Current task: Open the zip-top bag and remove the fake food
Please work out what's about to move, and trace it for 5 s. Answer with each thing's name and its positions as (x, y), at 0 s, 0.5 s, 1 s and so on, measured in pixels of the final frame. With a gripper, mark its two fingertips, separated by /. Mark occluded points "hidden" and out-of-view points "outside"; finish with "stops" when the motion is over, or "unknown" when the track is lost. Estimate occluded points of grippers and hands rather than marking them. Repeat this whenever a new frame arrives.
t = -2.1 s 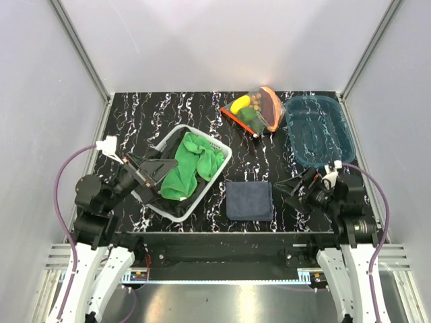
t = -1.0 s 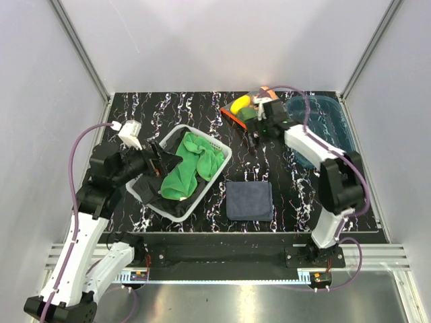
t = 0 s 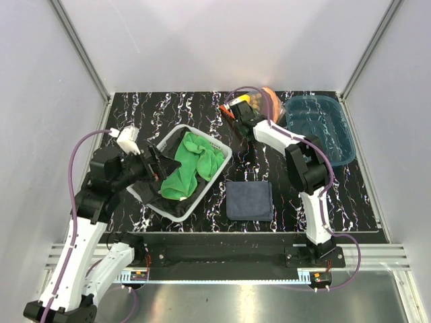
clear zip-top bag with orange zipper: (255, 112) (248, 118) (243, 133) (248, 141) (250, 143) (251, 143) (250, 143) (250, 141) (248, 143) stops
fake green bell pepper: hidden hidden (235, 132) (240, 141) hidden hidden hidden hidden hidden (237, 144) (237, 143)
fake yellow mango: (241, 103) (228, 114) (217, 126) (222, 132) (222, 134) stops
fake orange and dark red food slice: (271, 108) (266, 118) (260, 140) (264, 149) (265, 150) (267, 149) (267, 149) (270, 147) (269, 149) (268, 151) (268, 153)
robot's left gripper: (163, 164)/(180, 163) (182, 140)/(199, 149) (220, 119)/(232, 133) (240, 125)/(245, 139) (251, 135)/(252, 137) (249, 133)/(251, 137) (251, 135)/(253, 140) (254, 136)/(254, 136) (253, 138)/(253, 138) (249, 136)/(249, 136) (247, 133)/(247, 133)
robot's right gripper: (255, 131)/(256, 131) (252, 126)/(252, 126) (246, 141)/(246, 141) (253, 145)/(253, 144) (257, 143)/(257, 143) (255, 144)/(256, 144) (256, 143)/(256, 143) (257, 142)/(257, 142) (257, 147)/(271, 143) (257, 149)/(269, 140) (255, 147)/(262, 141)

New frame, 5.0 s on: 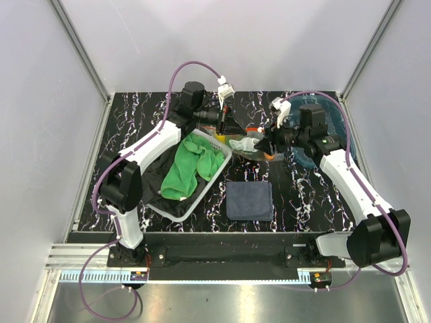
clear zip-top bag with orange zipper: (247, 145) (248, 145) (249, 147) (251, 150) (252, 153) (252, 154) (252, 153) (254, 150) (251, 150) (250, 154) (249, 154)
fake green bell pepper: (237, 143) (238, 143) (239, 144) (240, 149) (242, 151) (242, 151) (243, 151) (244, 149) stops
fake dark green avocado: (252, 149) (253, 151) (253, 153) (253, 156) (253, 158) (254, 160) (254, 160) (257, 157) (254, 156) (251, 159) (251, 158)
fake orange and dark red food slice: (268, 153) (268, 155) (267, 158) (267, 162) (267, 164) (267, 166) (267, 166) (273, 160) (268, 161) (264, 164) (262, 165)
robot's left gripper: (247, 133)/(247, 133) (247, 132)/(247, 132) (255, 119)/(253, 122) (259, 128)/(259, 136) (264, 133)/(264, 140) (265, 138)/(265, 138) (263, 138)/(263, 138) (260, 134)/(260, 134) (260, 129)/(260, 129) (261, 131)/(261, 131) (260, 127)/(260, 131)
robot's right gripper: (256, 146)/(262, 141) (258, 141)/(258, 141) (257, 143)/(257, 143) (258, 145)/(258, 145) (258, 147)/(258, 147) (258, 149)/(258, 149) (259, 147)/(259, 147) (262, 143)/(262, 143) (256, 143)/(260, 140) (253, 141)/(255, 139) (253, 139)/(253, 139)

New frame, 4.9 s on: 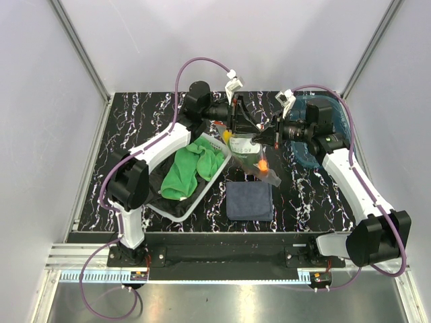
clear zip-top bag with orange zipper: (249, 154) (249, 154) (248, 154) (248, 155) (248, 154) (255, 148) (248, 135) (241, 133) (239, 135) stops
fake green bell pepper: (242, 147) (242, 147) (242, 147) (241, 148) (242, 147) (245, 145) (238, 138) (233, 140) (230, 141) stops
fake yellow mango: (228, 136) (228, 136) (229, 136) (230, 136) (229, 137) (230, 139) (223, 139) (218, 142) (215, 142) stops
fake dark green avocado: (251, 158) (251, 158) (250, 158) (249, 159) (250, 158) (259, 154) (256, 139) hidden hidden hidden hidden
fake orange and dark red food slice: (263, 165) (262, 166) (261, 166) (260, 167) (262, 166) (273, 159) (272, 137) (263, 131) (259, 134) stops
bunch of small brown fake fruit: hidden hidden hidden hidden hidden (255, 164) (246, 150) (237, 149) (235, 150) stops
robot's left gripper: (261, 127)/(261, 130) (259, 124)/(259, 128) (260, 125)/(259, 127) (259, 127)/(259, 128) (259, 128)/(259, 128) (247, 127)/(247, 127) (215, 133)/(215, 133) (204, 147)/(204, 147) (208, 136)/(217, 143) (221, 129)/(228, 135) (222, 126)/(230, 133)
robot's right gripper: (253, 139)/(253, 139) (252, 140)/(252, 140) (252, 140)/(252, 140) (252, 140)/(252, 140) (252, 139)/(252, 139) (262, 130)/(262, 130) (263, 119)/(263, 119) (260, 115)/(260, 115) (257, 119)/(257, 119) stops

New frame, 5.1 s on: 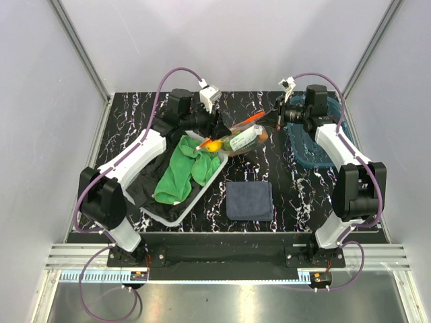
clear zip-top bag with orange zipper: (238, 137) (238, 136) (240, 136) (245, 138) (248, 140) (250, 141) (249, 140) (249, 139) (249, 140) stops
fake green bell pepper: (229, 144) (230, 144) (233, 143) (242, 145) (248, 149) (252, 153) (254, 153) (253, 149) stops
fake yellow mango: (213, 145) (214, 144) (217, 143) (225, 145) (231, 148) stops
fake orange and dark red food slice: (261, 136) (261, 136) (262, 137) (263, 139) (261, 139) (257, 139) (256, 138) (254, 137) (251, 138) (251, 136) hidden
bunch of small brown fake fruit: (235, 151) (235, 151) (235, 151) hidden hidden hidden (236, 161) hidden hidden hidden hidden
robot's left gripper: (223, 126)/(231, 132) (226, 127)/(231, 131) (234, 128)/(234, 128) (245, 126)/(245, 126) (250, 126)/(250, 126) (247, 122)/(247, 122) (245, 119)/(245, 119) (249, 118)/(249, 118) (251, 118)/(251, 118) (254, 122)/(254, 122) (256, 125)/(256, 125)
robot's right gripper: (256, 122)/(256, 122) (256, 122)/(256, 122) (259, 120)/(269, 123) (267, 130)/(280, 143) (257, 148)/(262, 154) (266, 158)/(266, 158) (266, 164)/(270, 166) (257, 142)/(267, 145) (252, 143)/(265, 144) (250, 151)/(266, 150) (244, 150)/(261, 147)

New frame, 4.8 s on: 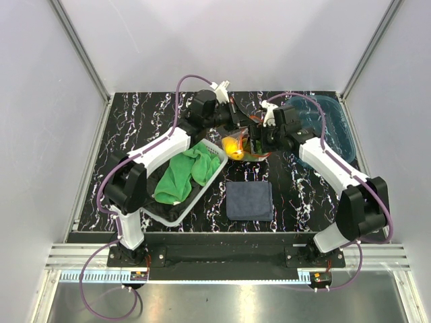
clear zip-top bag with orange zipper: (247, 141) (248, 144) (246, 143) (248, 146) (249, 148) (247, 149) (245, 148) (244, 146) (244, 145) (247, 149) (248, 151)
fake green bell pepper: (253, 149) (254, 150) (253, 147) (253, 151) (254, 154) (255, 155) (254, 155) (254, 154) (254, 153) (262, 153) (282, 150)
fake yellow mango: (233, 149) (234, 150) (235, 150) (235, 152) (236, 153) (236, 154) (235, 152) (234, 151) (234, 149) (242, 156) (247, 161)
robot's left gripper: (255, 123)/(255, 123) (255, 127)/(255, 127) (255, 128)/(255, 128) (257, 130)/(257, 130) (260, 133)/(260, 133) (260, 133)/(260, 133) (259, 132)/(259, 132) (256, 130)/(256, 130) (258, 131)/(258, 131) (263, 138)/(263, 138) (264, 138)/(264, 138)
robot's right gripper: (245, 150)/(262, 147) (244, 151)/(261, 147) (251, 149)/(260, 147) (253, 150)/(257, 149) (252, 154)/(264, 155) (248, 153)/(265, 153) (246, 152)/(262, 152) (244, 151)/(256, 151) (247, 151)/(259, 152) (256, 149)/(269, 151) (271, 145)/(287, 147)

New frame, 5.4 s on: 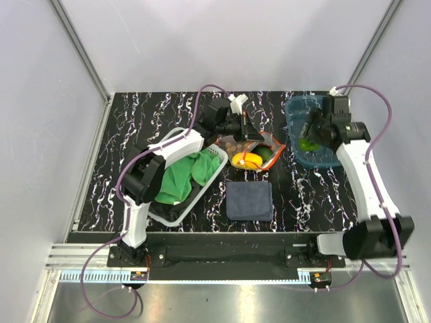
fake green bell pepper: (309, 142) (321, 143) (313, 153) (311, 154) (311, 154) (311, 154) (311, 154) hidden hidden hidden hidden
fake yellow mango: (247, 160) (247, 160) (250, 161) (253, 161) (253, 163) (252, 165) (250, 167) (251, 165) (253, 163) (263, 156) (266, 152)
bunch of small brown fake fruit: (232, 148) (233, 148) (234, 150) (236, 154) (236, 158) (235, 158) (235, 159) (235, 159) (237, 160) (243, 162) (244, 164)
robot's left gripper: (263, 139)/(263, 139) (263, 137)/(263, 137) (264, 134)/(264, 134) (266, 130)/(266, 130) (268, 132)/(268, 132) (267, 133)/(267, 133) (265, 139)/(265, 139) (264, 144)/(264, 144) (265, 141)/(265, 141) (267, 135)/(267, 135) (256, 132)/(256, 132)
robot's right gripper: (304, 135)/(320, 141) (316, 138)/(335, 144) (291, 141)/(306, 146) (262, 149)/(266, 151) (256, 154)/(266, 160) (254, 155)/(265, 165) (250, 157)/(260, 169) (246, 161)/(257, 171) (252, 154)/(262, 161) (262, 146)/(274, 150) (264, 139)/(276, 143)

